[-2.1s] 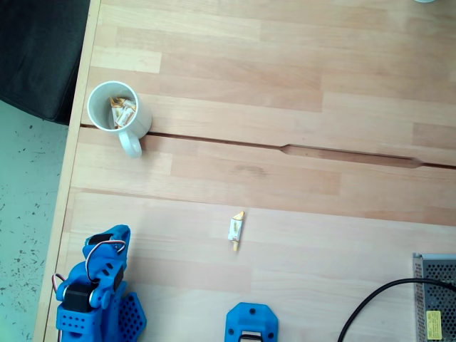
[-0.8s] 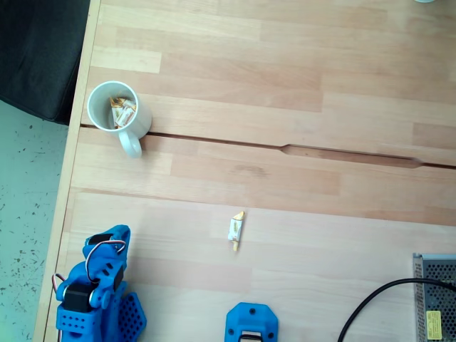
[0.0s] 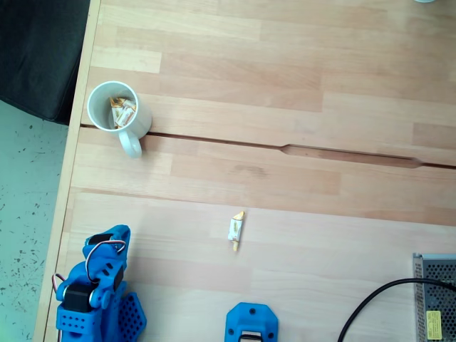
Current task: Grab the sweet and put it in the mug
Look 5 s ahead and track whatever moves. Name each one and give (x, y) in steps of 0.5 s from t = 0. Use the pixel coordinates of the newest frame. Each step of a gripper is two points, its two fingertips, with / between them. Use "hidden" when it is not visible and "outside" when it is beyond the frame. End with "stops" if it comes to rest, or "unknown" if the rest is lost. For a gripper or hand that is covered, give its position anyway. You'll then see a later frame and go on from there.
gripper: (129, 227)/(129, 227) (129, 227)/(129, 227) (129, 227)/(129, 227) (129, 227)/(129, 227) (130, 234)/(130, 234) (145, 197)/(145, 197) (190, 232)/(190, 232) (213, 252)/(213, 252) (223, 246)/(223, 246) (212, 222)/(212, 222) (226, 217)/(226, 217)

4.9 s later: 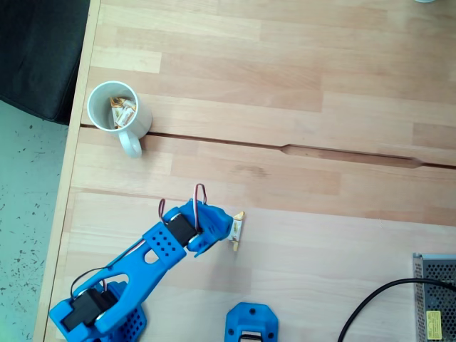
gripper: (225, 216)/(225, 215) (236, 234)/(236, 234) (235, 235)/(235, 235) (233, 237)/(221, 230) (243, 230)/(223, 219) (246, 243)/(227, 231) (244, 238)/(225, 226) (247, 232)/(229, 219) (248, 232)/(230, 219) (253, 229)/(235, 216) (253, 230)/(249, 226)

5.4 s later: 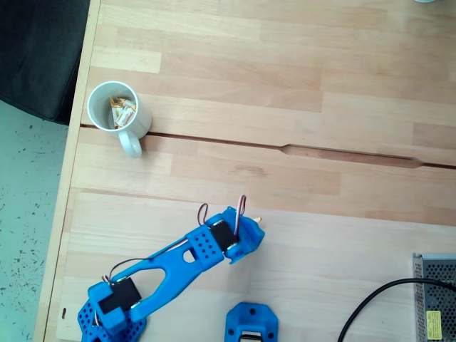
white and gold wrapped sweet: (244, 228) (199, 207) (154, 186) (110, 165) (119, 128) (119, 123) (95, 105) (104, 102) (113, 98) (112, 113) (111, 119)
gripper: (255, 227)/(251, 223) (207, 209)/(203, 205) (164, 178)/(159, 174) (115, 158)/(110, 155) (124, 119)/(118, 116) (120, 119)/(115, 116) (98, 101)/(93, 98) (99, 93)/(94, 90) (116, 93)/(110, 89) (116, 93)/(109, 88) (116, 93)/(115, 93)

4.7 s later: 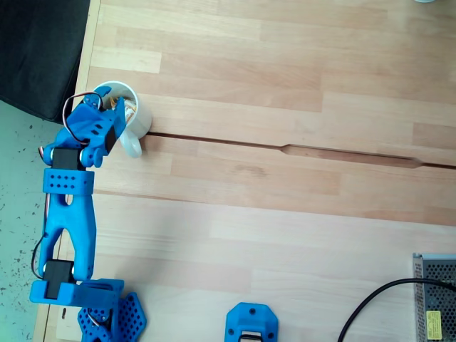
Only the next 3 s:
gripper: (116, 93)/(109, 88) (116, 94)/(116, 94) (96, 124)/(96, 124) (113, 191)/(113, 191) (123, 204)/(123, 204) stops

